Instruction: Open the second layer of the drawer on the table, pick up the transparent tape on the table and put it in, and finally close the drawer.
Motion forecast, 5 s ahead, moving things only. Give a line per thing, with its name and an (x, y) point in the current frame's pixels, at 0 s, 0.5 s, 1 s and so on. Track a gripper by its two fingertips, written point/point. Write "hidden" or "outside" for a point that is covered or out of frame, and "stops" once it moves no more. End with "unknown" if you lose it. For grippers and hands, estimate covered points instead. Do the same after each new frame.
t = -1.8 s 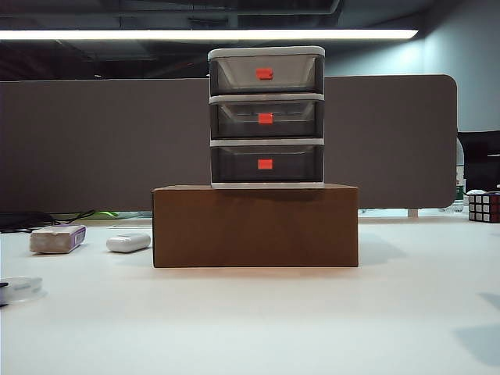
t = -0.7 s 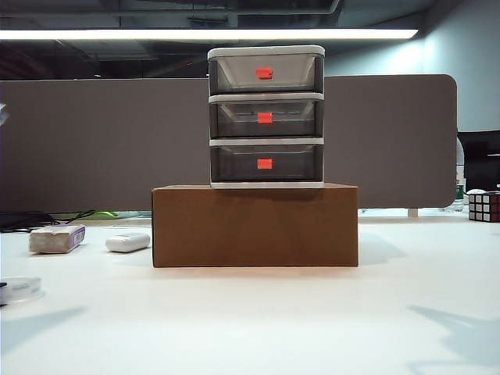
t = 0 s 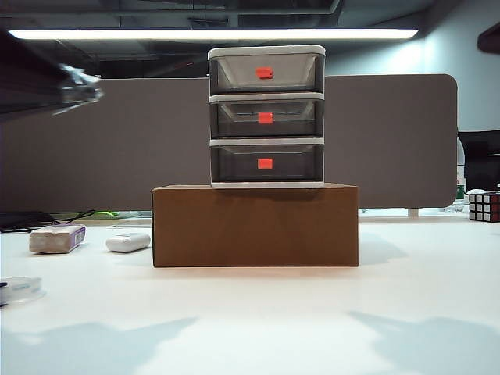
robot's left gripper: (89, 99)/(92, 95) (213, 73)/(217, 71) (243, 108)/(248, 106) (246, 118)/(269, 113) (251, 126)/(276, 123) (252, 121)/(276, 117) (253, 118)/(277, 116) (254, 121)/(277, 118) (257, 121)/(274, 119) (257, 121)/(274, 119) (265, 120)/(272, 119)
robot's right gripper: (484, 39)/(484, 39) (418, 52)/(418, 52) outside (327, 14)/(327, 14) (321, 28)/(321, 28) (321, 30)/(321, 30) (320, 32)/(320, 32) (320, 30)/(320, 30) (307, 27)/(307, 27) (292, 48)/(292, 48) (298, 62)/(298, 62)

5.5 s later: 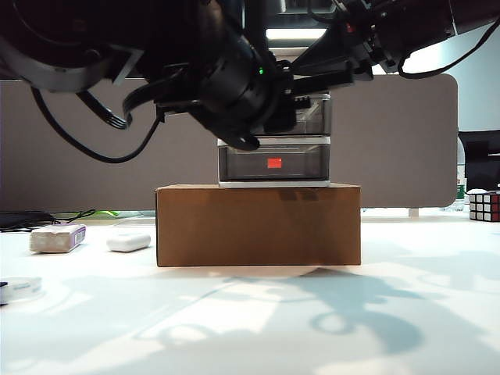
transparent tape roll: (19, 291) (19, 291) (19, 291) (19, 291) (19, 291) (19, 291) (19, 291) (22, 292) (76, 193) (196, 90) (267, 97)
robot's left gripper: (273, 119)/(279, 118) (285, 116)/(292, 116) (240, 116)/(298, 123) (92, 99)/(132, 103) (17, 185)/(38, 179) outside/(23, 245) outside/(27, 281) (2, 296)/(27, 300) (40, 248)/(60, 247) (210, 33)/(227, 22) (266, 82)/(292, 74)
robot's right gripper: (293, 67)/(293, 67) (294, 69)/(294, 69) (294, 70)/(294, 70) (299, 26)/(299, 26) outside outside outside (325, 0)/(325, 0) (325, 0)/(325, 0) outside outside

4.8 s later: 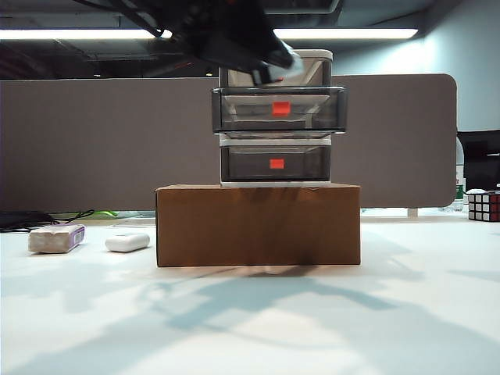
transparent tape roll: (278, 70) (259, 119) (258, 122) (258, 124) (257, 126) (256, 130) stops
robot's left gripper: (267, 73)/(286, 66) (260, 71)/(288, 61) (229, 90)/(231, 87) (250, 109)/(253, 108) (252, 122)/(255, 122) (257, 117)/(261, 118) (162, 34)/(164, 34) (48, 72)/(50, 71) (35, 113)/(38, 111) (6, 147)/(10, 147) outside
robot's right gripper: outside outside outside (275, 17)/(275, 17) (283, 62)/(283, 62) (283, 63)/(283, 63) outside (440, 16)/(440, 16) (484, 112)/(484, 112) outside outside

